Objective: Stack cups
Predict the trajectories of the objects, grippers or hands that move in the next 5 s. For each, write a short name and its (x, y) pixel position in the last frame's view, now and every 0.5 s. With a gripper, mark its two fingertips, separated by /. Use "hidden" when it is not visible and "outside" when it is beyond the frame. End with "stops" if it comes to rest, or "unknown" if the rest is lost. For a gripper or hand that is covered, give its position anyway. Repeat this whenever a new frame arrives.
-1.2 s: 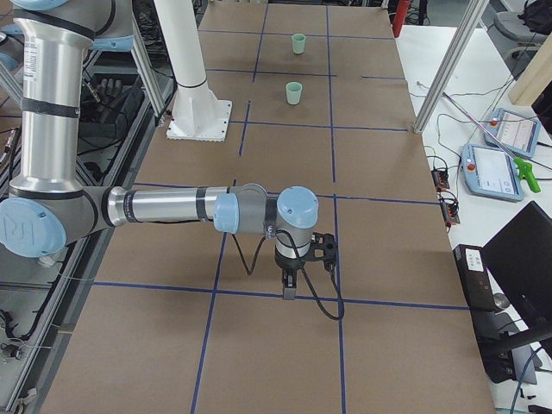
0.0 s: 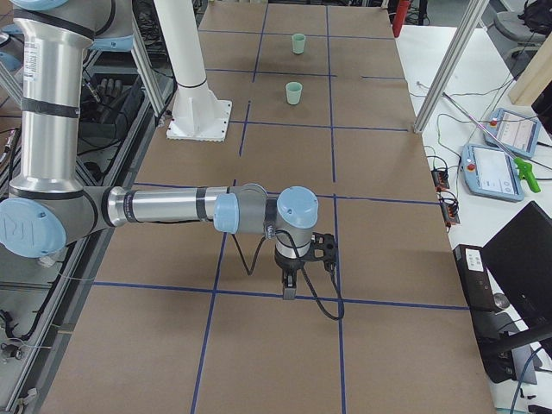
light green cup: (298, 43) (298, 43) (298, 43) (299, 43) (300, 42) (304, 49) (307, 56) (302, 70) (296, 84) (294, 90) (294, 90)
right gripper: outside outside outside (299, 38)/(299, 35) (300, 37)/(300, 35) (303, 43)/(303, 41) (306, 49)/(306, 47) (302, 60)/(301, 57) (298, 70)/(295, 67) (299, 64)/(298, 60) (305, 46)/(305, 43)

